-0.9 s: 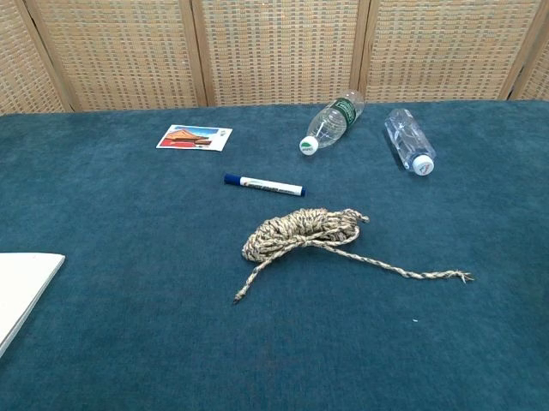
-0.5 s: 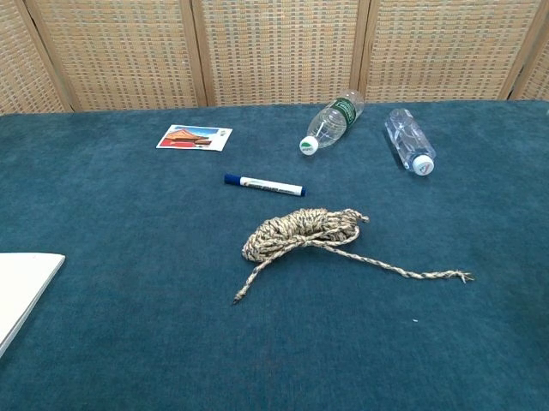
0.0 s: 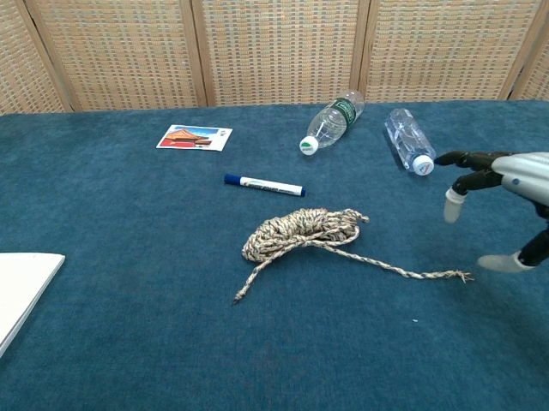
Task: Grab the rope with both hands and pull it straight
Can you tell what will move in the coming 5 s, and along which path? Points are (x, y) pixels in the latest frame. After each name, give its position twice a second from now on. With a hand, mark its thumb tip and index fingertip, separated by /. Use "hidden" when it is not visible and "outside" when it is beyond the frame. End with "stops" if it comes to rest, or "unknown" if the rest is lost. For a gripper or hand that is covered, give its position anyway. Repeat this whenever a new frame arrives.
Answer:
left robot hand: outside outside outside outside outside outside (33, 233)/(97, 142) (120, 252)/(194, 201) (187, 277)/(227, 259) (222, 291)/(252, 284) (237, 296)/(256, 292)
right robot hand: (480, 261)/(450, 220) (452, 272)/(433, 248) (444, 275)/(430, 260) (438, 279)/(429, 268) (437, 280)/(431, 273) (436, 278)/(433, 273) (439, 273)/(435, 268) (441, 271)/(438, 266) (441, 269)/(438, 263) stops

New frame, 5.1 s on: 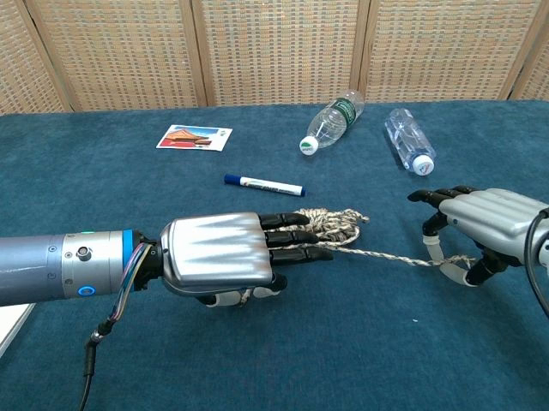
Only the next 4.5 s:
beige braided rope bundle: (309, 237) (309, 237) (309, 237) (308, 235) (306, 231) (302, 228) (291, 226) (283, 235) (281, 242) (281, 242)
left robot hand: (239, 297)/(256, 294) (242, 298)/(251, 296) (241, 298)/(246, 295) (224, 278)/(230, 275) (170, 218)/(175, 214) (111, 187)/(115, 181) (46, 175)/(50, 169) (32, 182)/(43, 154) (6, 182)/(44, 69) outside
right robot hand: (442, 267)/(438, 261) (442, 266)/(438, 261) (442, 266)/(438, 260) (444, 262)/(441, 256) (456, 241)/(453, 236) (495, 226)/(491, 221) (541, 221)/(538, 215) (547, 227)/(541, 199) (547, 235)/(513, 126) outside

